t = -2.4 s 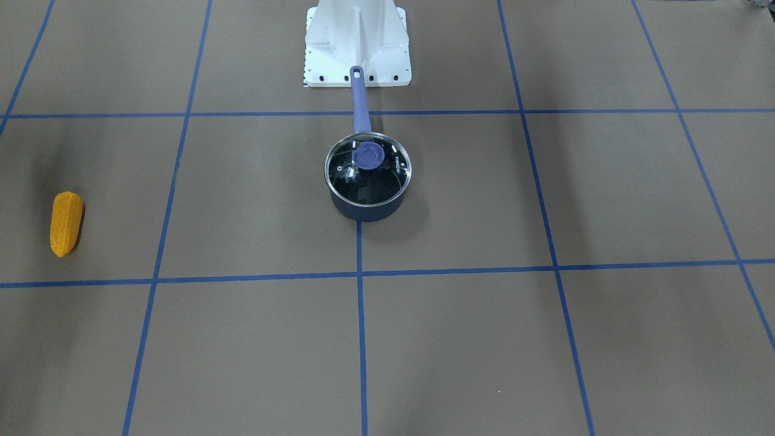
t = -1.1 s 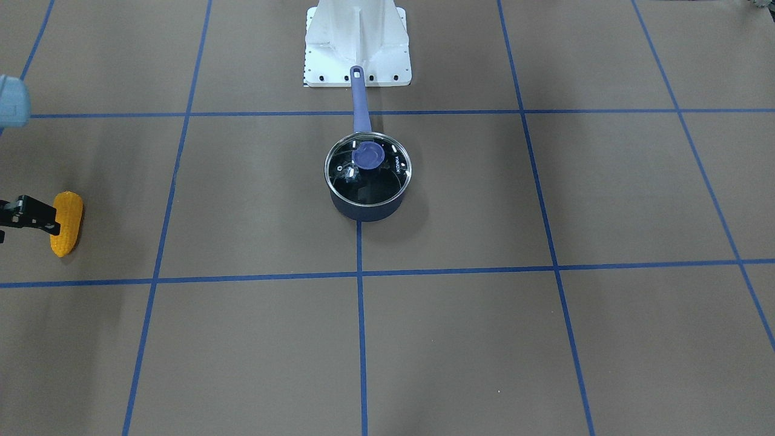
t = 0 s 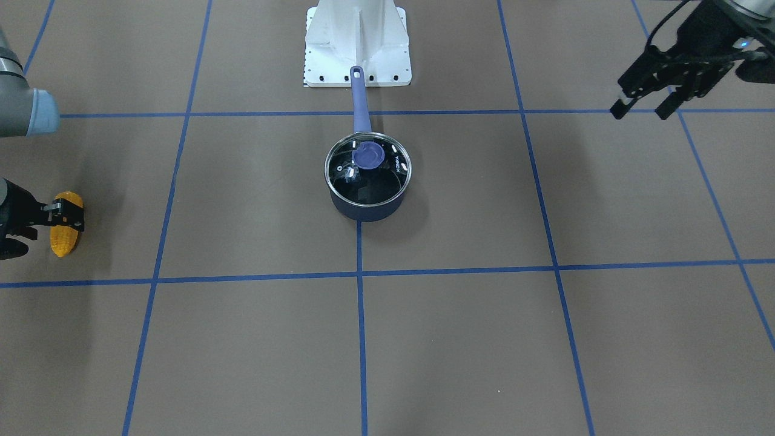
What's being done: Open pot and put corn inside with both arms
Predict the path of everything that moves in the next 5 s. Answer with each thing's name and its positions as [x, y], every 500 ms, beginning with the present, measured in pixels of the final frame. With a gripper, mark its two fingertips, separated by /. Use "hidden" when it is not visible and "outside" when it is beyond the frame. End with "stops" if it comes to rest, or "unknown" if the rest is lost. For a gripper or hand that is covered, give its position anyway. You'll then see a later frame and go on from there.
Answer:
robot's left gripper: [660, 117]/[618, 115] [566, 119]/[520, 122] [520, 124]/[474, 128] [507, 124]/[460, 128] [481, 130]/[434, 134] [476, 131]/[429, 135] [475, 131]/[427, 134] [475, 130]/[428, 134] [475, 132]/[428, 135] [450, 139]/[403, 142] [417, 150]/[370, 148]
robot's right gripper: [84, 228]/[39, 236] [81, 230]/[50, 236] [79, 231]/[56, 236] [82, 234]/[61, 238] [73, 241]/[52, 245] [82, 234]/[35, 244] [102, 220]/[57, 236] [98, 224]/[76, 232] [98, 223]/[81, 230] [77, 230]/[59, 237] [75, 233]/[57, 241]

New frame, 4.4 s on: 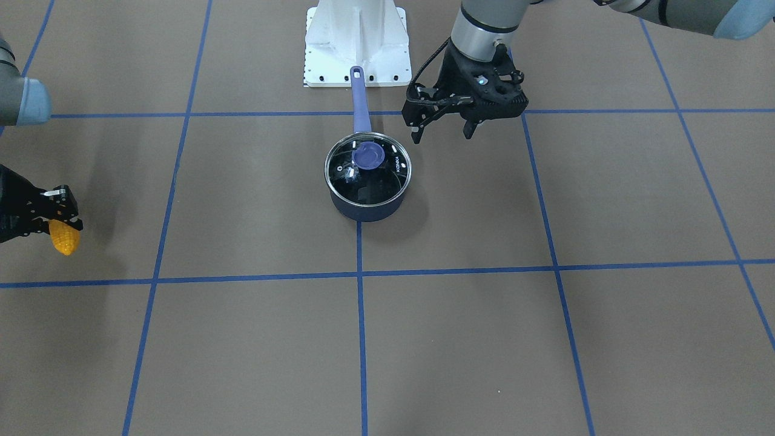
yellow corn cob: [62, 231] [58, 234] [55, 236] [55, 236] [55, 236] [56, 236] [56, 236] [57, 236] [59, 239] [96, 235] [159, 227]
glass lid with blue knob: [368, 168] [368, 168] [368, 168] [368, 168] [368, 168] [368, 168] [367, 168] [366, 168] [386, 158] [430, 155] [491, 160]
robot's left gripper: [463, 136]/[416, 140] [426, 145]/[378, 144] [398, 159]/[351, 157] [391, 161]/[345, 158] [386, 155]/[342, 152] [385, 156]/[345, 152] [382, 158]/[352, 155] [382, 155]/[351, 152] [402, 142]/[371, 138] [463, 130]/[433, 124] [525, 136]/[495, 128]
robot's right gripper: [83, 227]/[65, 235] [75, 232]/[56, 240] [76, 233]/[58, 241] [77, 233]/[59, 241] [77, 233]/[59, 241] [78, 233]/[59, 240] [78, 232]/[60, 240] [78, 232]/[60, 240] [81, 234]/[62, 242] [91, 240]/[72, 248] [156, 239]/[138, 246]

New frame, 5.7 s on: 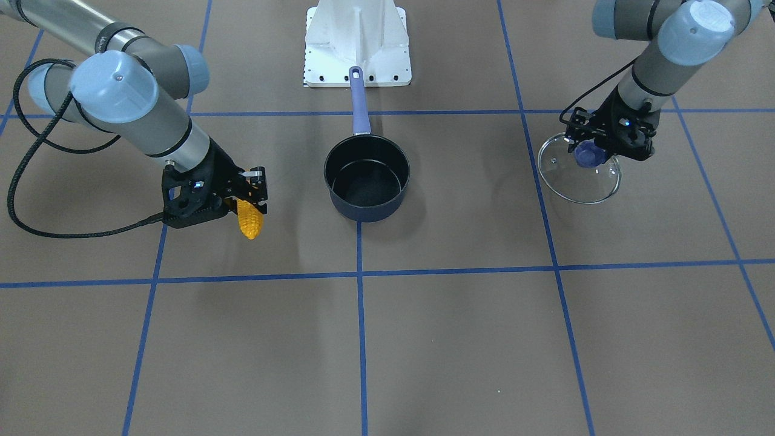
yellow corn cob: [248, 214] [280, 193] [312, 172] [344, 152] [361, 177] [368, 180] [374, 182] [379, 180] stops
glass lid with blue knob: [579, 167] [593, 174] [608, 180] [622, 187] [627, 184] [627, 183] [627, 182] [628, 182] [628, 183] stops
robot's left gripper: [598, 160]/[570, 150] [618, 179]/[592, 168] [634, 180]/[607, 170] [646, 180]/[619, 170] [647, 178]/[621, 168] [647, 177]/[620, 167] [647, 176]/[621, 166] [649, 176]/[622, 166] [648, 178]/[621, 169] stops
robot's right gripper: [264, 212]/[246, 217] [314, 173]/[296, 178] [346, 153]/[328, 157] [366, 157]/[348, 160] [374, 175]/[357, 179] [383, 186]/[366, 190] [391, 183]/[354, 191] [344, 187]/[297, 199] [290, 195]/[241, 208] [281, 194]/[232, 208] [280, 195]/[231, 208]

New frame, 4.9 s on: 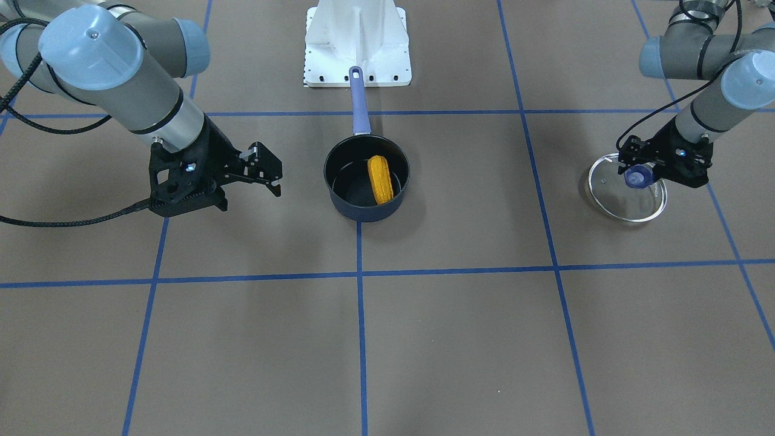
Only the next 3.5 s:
robot's left gripper: [647, 182]/[621, 173] [647, 183]/[620, 174] [651, 185]/[618, 174] [666, 178]/[627, 164] [753, 160]/[712, 143] outside outside outside
robot's right gripper: [281, 195]/[232, 208] [281, 196]/[232, 209] [280, 196]/[232, 209] [245, 202]/[197, 216] [114, 213]/[63, 230] [24, 210]/outside outside outside

